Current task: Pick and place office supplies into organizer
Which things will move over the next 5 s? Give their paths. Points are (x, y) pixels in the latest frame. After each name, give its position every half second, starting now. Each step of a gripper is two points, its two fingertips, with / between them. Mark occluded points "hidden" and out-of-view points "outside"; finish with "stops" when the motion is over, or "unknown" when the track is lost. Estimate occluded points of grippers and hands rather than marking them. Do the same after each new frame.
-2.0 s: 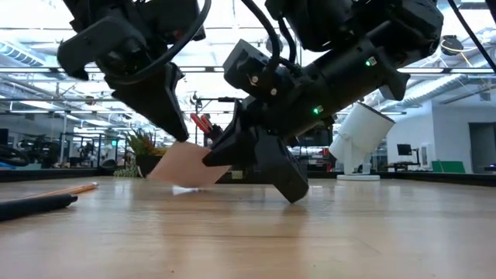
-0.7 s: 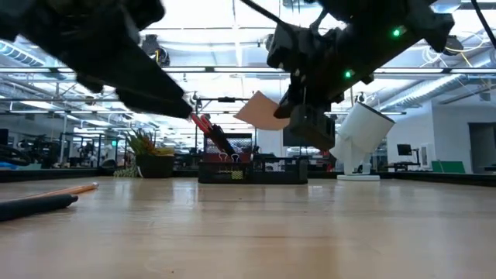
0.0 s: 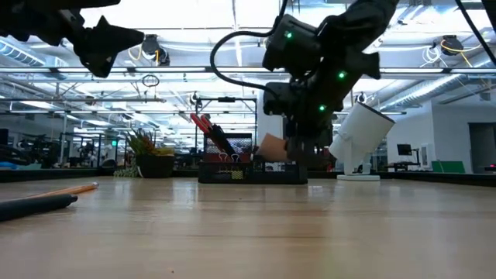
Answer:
pink sticky note: (274, 150) (274, 152) (279, 164) (280, 170) (281, 177) stops
robot's left gripper: (144, 36)/outside (140, 52)/(115, 17) (140, 58)/(117, 24) (137, 68)/(115, 37) (133, 84)/(113, 57) (135, 84)/(115, 61) (135, 84)/(115, 60) (136, 83)/(115, 61) (135, 84)/(113, 63) (87, 75)/(12, 80) (102, 66)/(35, 67)
robot's right gripper: (288, 143)/(288, 143) (285, 144)/(285, 144) (285, 149)/(285, 143) (273, 151)/(271, 135) (250, 143)/(253, 130) (240, 34)/(237, 50) outside outside/(390, 9) outside (407, 7)/(390, 26) (409, 62)/(392, 73)

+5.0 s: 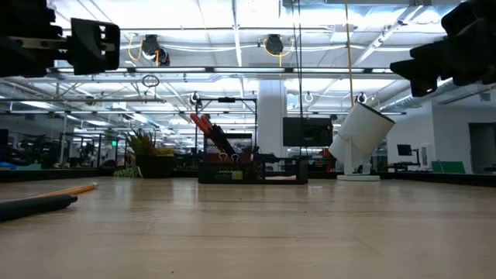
robot's left gripper: (102, 66)/(35, 67) (96, 19)/(13, 12) (116, 17)/(21, 17) (114, 44)/(12, 32) (66, 86)/outside (85, 127)/outside (109, 181)/(25, 187) (95, 204)/(13, 211) (91, 207)/(6, 211) (70, 212)/(10, 213) (49, 222)/(38, 222)

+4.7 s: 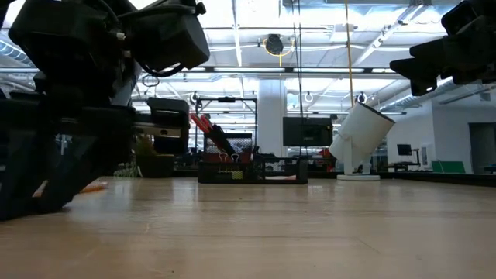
black pen: (23, 208) (32, 220) (71, 214) (163, 140) (200, 89) (184, 73) (167, 53) (206, 83) (215, 110) (215, 122) (217, 129)
robot's left gripper: (43, 222)/(9, 223) (74, 218)/(59, 218) (107, 205)/(93, 205) (137, 165)/(123, 163) (160, 113)/(155, 109) (167, 54)/(165, 50) (147, 53)/(146, 50) (190, 79)/(190, 78) (198, 101)/(198, 101) (202, 112)/(201, 112) (202, 114)/(201, 114)

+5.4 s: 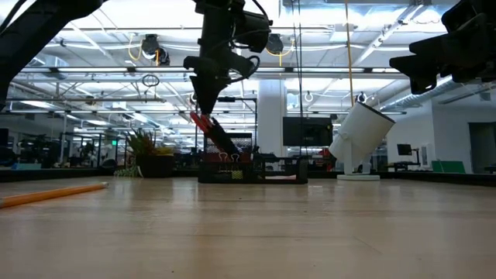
robot's left gripper: (204, 114)/(200, 113) (209, 112)/(200, 108) (199, 102)/(207, 95) (144, 94)/(147, 89) (156, 100)/(189, 94) (177, 108)/(205, 102) (126, 126)/(163, 127) (99, 152)/(142, 153) (83, 168)/(125, 169) (91, 180)/(131, 179) (94, 189)/(134, 188)

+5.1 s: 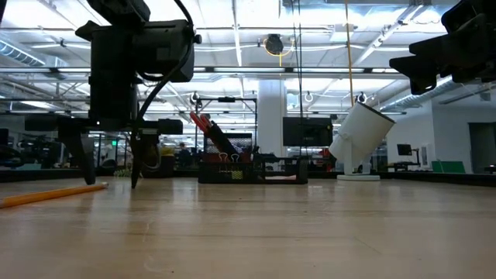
orange pencil: (51, 195) (51, 195) (57, 194) (88, 195) (117, 191) (156, 175) (183, 138) (209, 98) (220, 86) (225, 92) (230, 109)
robot's left gripper: (95, 191)/(134, 189) (94, 191)/(133, 190) (107, 192)/(120, 191) (116, 191)/(117, 191) (147, 180)/(150, 180) (176, 158)/(178, 157) (190, 111)/(192, 109) (206, 56)/(207, 55) (216, 49)/(217, 48) (216, 59)/(218, 58) (224, 78)/(226, 77)

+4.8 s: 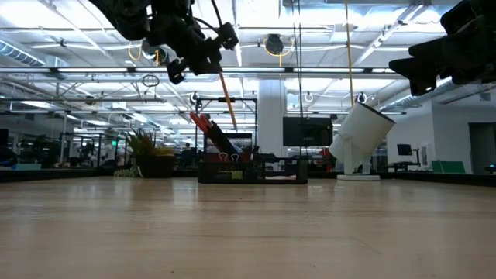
orange pencil: (228, 99) (233, 125) (231, 135) (230, 137) stops
robot's left gripper: (221, 69)/(223, 68) (225, 92)/(227, 91) (218, 107)/(226, 102) (198, 94)/(229, 80) (231, 73)/(240, 68) (274, 26)/(274, 25) outside outside (112, 13)/(110, 11) (99, 18)/(98, 17) (89, 30)/(85, 27)
robot's right gripper: (408, 61)/(391, 72) (408, 61)/(391, 72) (408, 61)/(391, 72) (408, 61)/(391, 72) (408, 62)/(391, 73) (408, 62)/(391, 73) (408, 62)/(391, 73) (408, 62)/(391, 73) (408, 62)/(391, 73) (408, 63)/(391, 73) (402, 47)/(387, 58)

